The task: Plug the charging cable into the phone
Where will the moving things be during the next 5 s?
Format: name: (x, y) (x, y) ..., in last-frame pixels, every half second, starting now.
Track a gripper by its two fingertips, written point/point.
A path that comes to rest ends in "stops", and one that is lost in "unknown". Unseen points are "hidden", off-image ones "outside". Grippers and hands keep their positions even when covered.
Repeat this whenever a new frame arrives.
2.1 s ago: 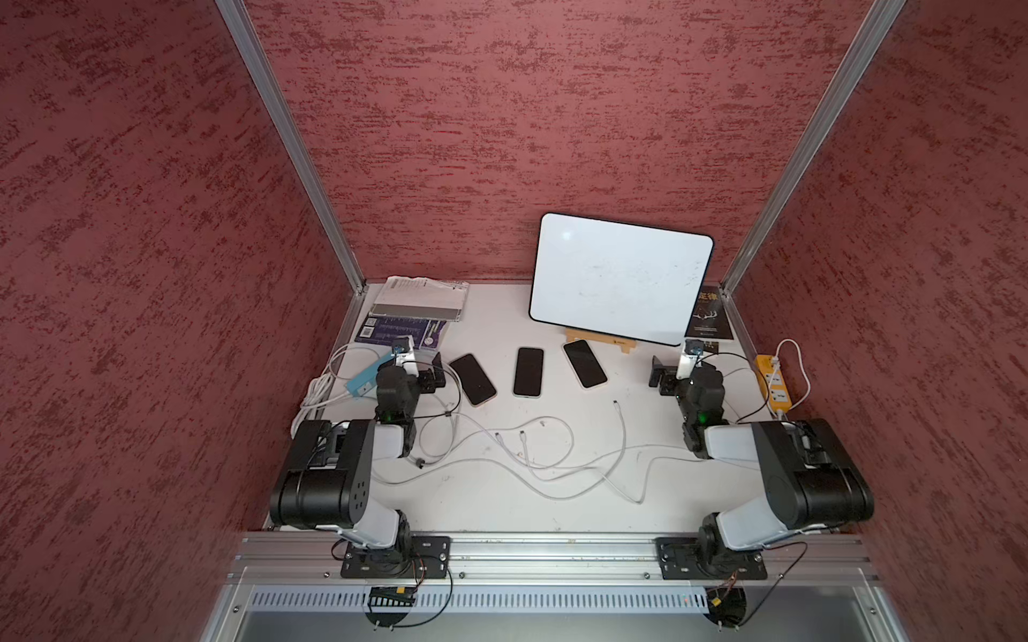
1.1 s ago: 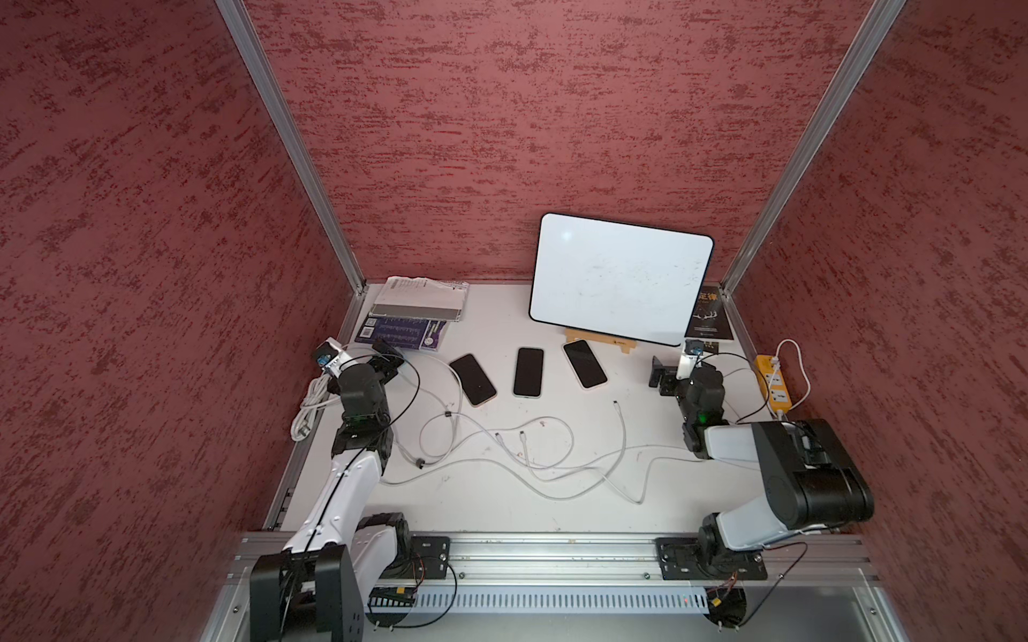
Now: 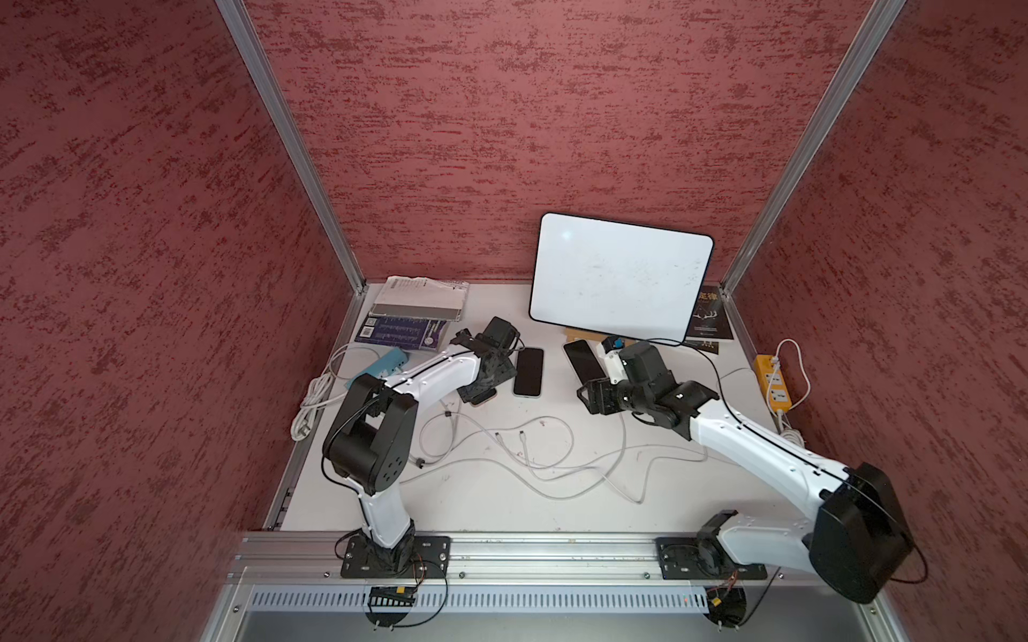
robot's left gripper: (470, 390)/(502, 373) (464, 385)/(494, 366) (465, 362)/(494, 345) (449, 382)/(479, 363) (457, 384)/(487, 366) (461, 387)/(485, 372) (461, 393)/(486, 378) (454, 375)/(481, 357) (452, 382)/(478, 363) (448, 387)/(474, 367) (441, 390)/(467, 372)
robot's right gripper: (578, 394)/(603, 388) (575, 400)/(602, 393) (572, 402)/(598, 395) (571, 403)/(598, 396) (570, 403)/(598, 396) (569, 405)/(596, 397) (568, 405)/(595, 398) (564, 410)/(589, 402) (564, 411)/(587, 403) (538, 447)/(553, 436) (503, 458)/(514, 446)

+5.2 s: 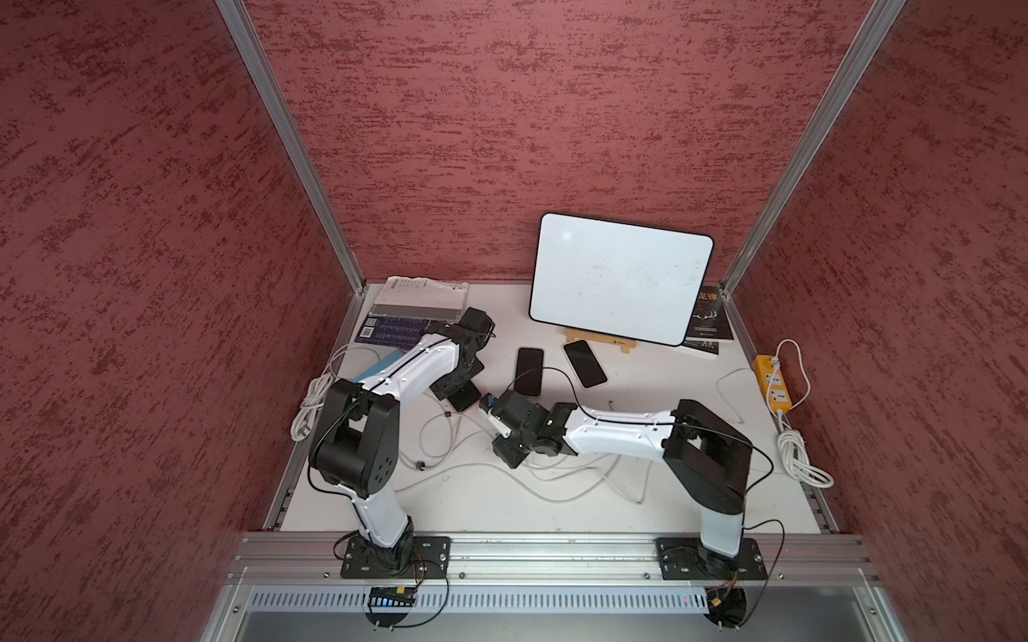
black smartphone: (458, 387) (456, 387) (456, 387) (456, 387) (467, 384) (477, 380) (483, 379) stops
robot's left gripper: (438, 390)/(464, 372) (437, 390)/(462, 371) (437, 390)/(463, 371) (438, 389)/(463, 371) (445, 391)/(471, 372) (462, 378)/(487, 359) (473, 375)/(495, 356) stops
robot's right gripper: (496, 452)/(506, 441) (499, 445)/(506, 438) (497, 441)/(503, 435) (502, 440)/(504, 438) (507, 437)/(509, 434) (509, 418)/(510, 417) (504, 418)/(505, 417) (503, 412)/(505, 411) (506, 404)/(507, 404) stops

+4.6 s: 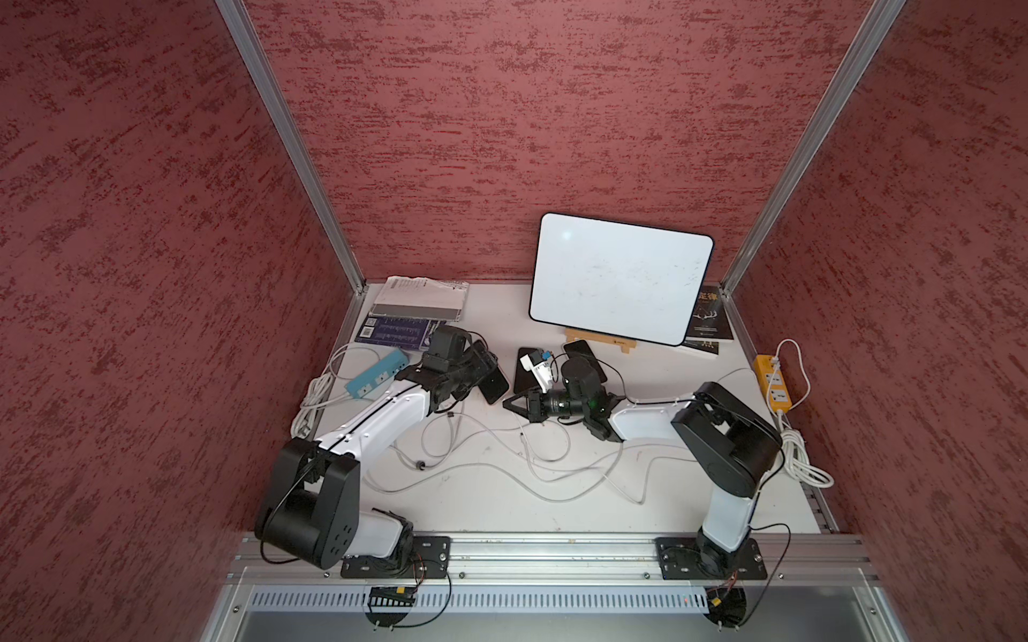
robot's left gripper: (476, 379)/(497, 359) (476, 376)/(497, 356) (477, 371)/(498, 350) (477, 370)/(499, 350) (476, 365)/(498, 345) (476, 367)/(498, 348) (468, 387)/(492, 368) (465, 374)/(491, 361) (466, 381)/(493, 372) (457, 374)/(493, 362) (513, 357)/(549, 354)
robot's right gripper: (505, 402)/(506, 401) (505, 397)/(506, 397) (506, 391)/(507, 390) (506, 389)/(508, 389) (505, 382)/(506, 382) (504, 381)/(508, 380) (522, 376)/(534, 373) (538, 382)/(553, 379) (537, 383)/(554, 380) (536, 383)/(555, 380) (552, 373)/(582, 370)

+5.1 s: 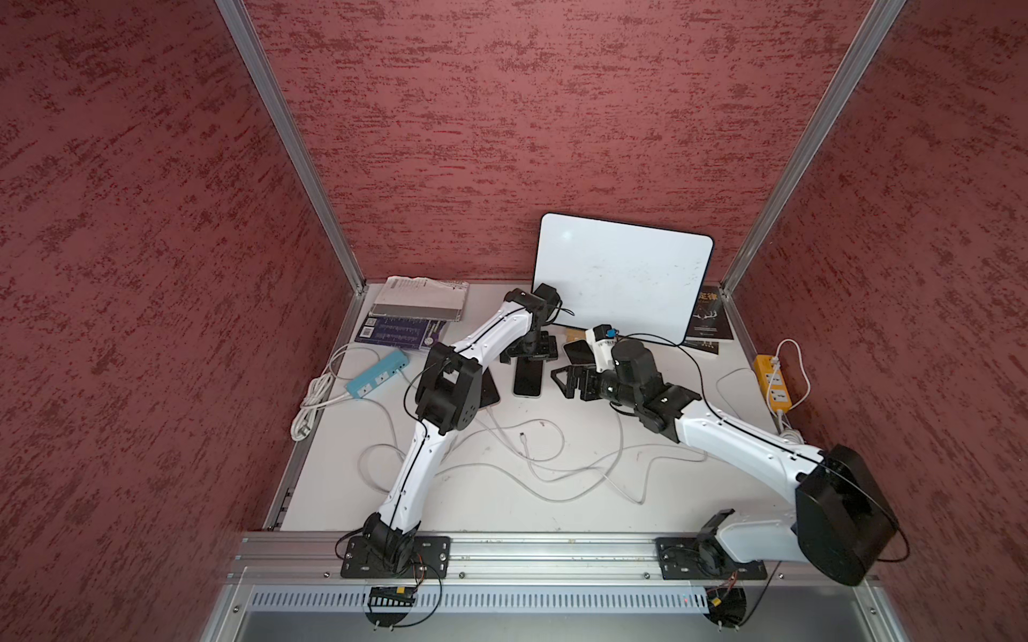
black smartphone: (528, 371) (528, 371) (526, 369) (525, 369) (525, 369) (526, 369) (515, 370) (489, 370) (472, 370) stops
robot's left gripper: (511, 361)/(547, 359) (519, 362)/(554, 367) (515, 363)/(548, 367) (511, 362)/(545, 365) (509, 366)/(543, 369) (512, 365)/(543, 367) (512, 365)/(539, 365) (468, 357)/(496, 344) (454, 367)/(482, 351) stops
robot's right gripper: (553, 373)/(583, 371) (553, 375)/(583, 373) (552, 377)/(582, 375) (552, 378)/(582, 376) (552, 379)/(581, 377) (552, 380)/(581, 378) (551, 381)/(580, 379) (534, 407)/(554, 402) (516, 451)/(532, 442) (519, 444)/(530, 438) (520, 444)/(529, 438)

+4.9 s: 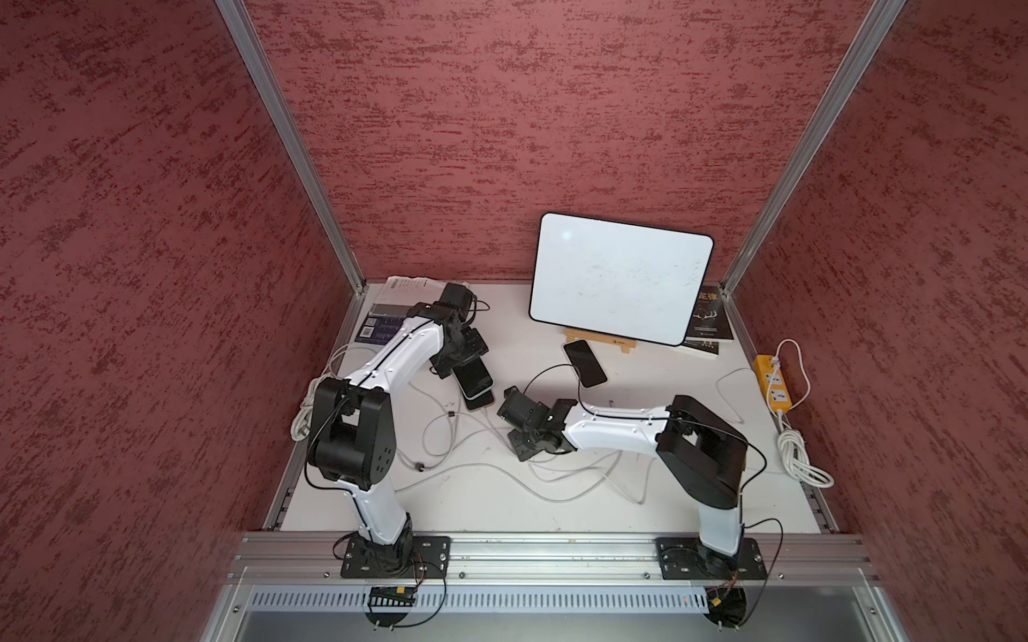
black smartphone: (471, 374) (470, 375) (473, 376) (483, 377) (489, 380) stops
robot's left gripper: (452, 370)/(479, 354) (450, 372)/(477, 355) (453, 371)/(479, 353) (464, 373)/(490, 352) (473, 379)/(500, 359) stops
robot's right gripper: (519, 444)/(529, 438) (521, 441)/(524, 439) (516, 427)/(519, 424) (514, 428)/(516, 424) (508, 416)/(511, 412) (514, 409)/(516, 406) stops

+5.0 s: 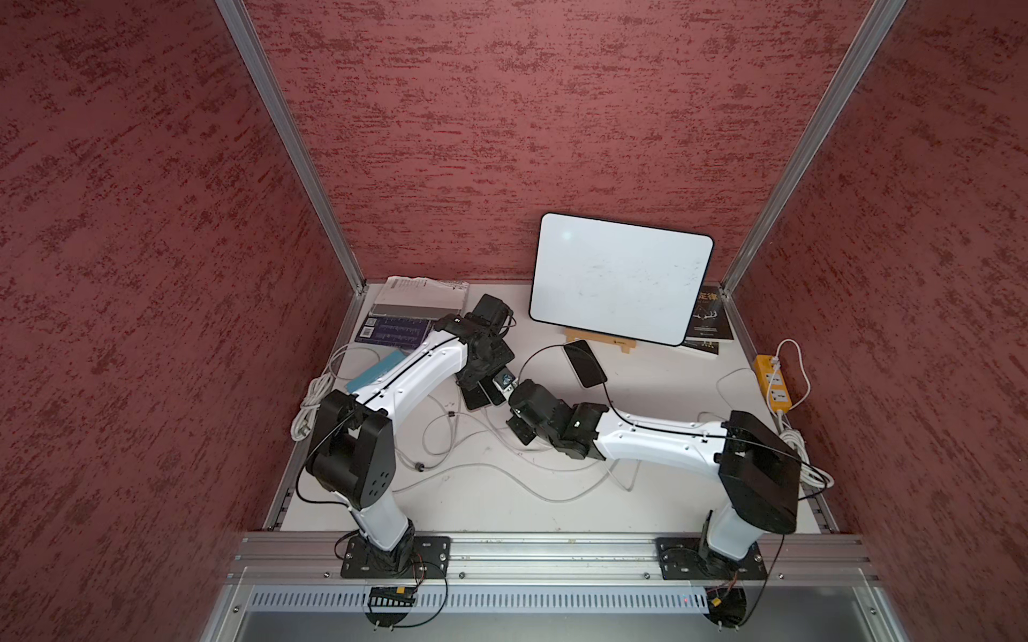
robot's left gripper: (477, 379)/(504, 360) (477, 378)/(503, 359) (478, 377)/(504, 358) (480, 375)/(506, 356) (483, 374)/(510, 356) (491, 375)/(517, 361) (498, 379)/(524, 368) (493, 379)/(526, 368) (488, 371)/(526, 356) (492, 374)/(528, 358) (497, 375)/(531, 359)
robot's right gripper: (514, 405)/(517, 402) (513, 405)/(517, 402) (514, 403)/(518, 400) (516, 399)/(519, 396) (511, 401)/(529, 389) (546, 411)/(570, 397) (561, 399)/(587, 389) (558, 382)/(594, 374) (570, 379)/(605, 373) stops

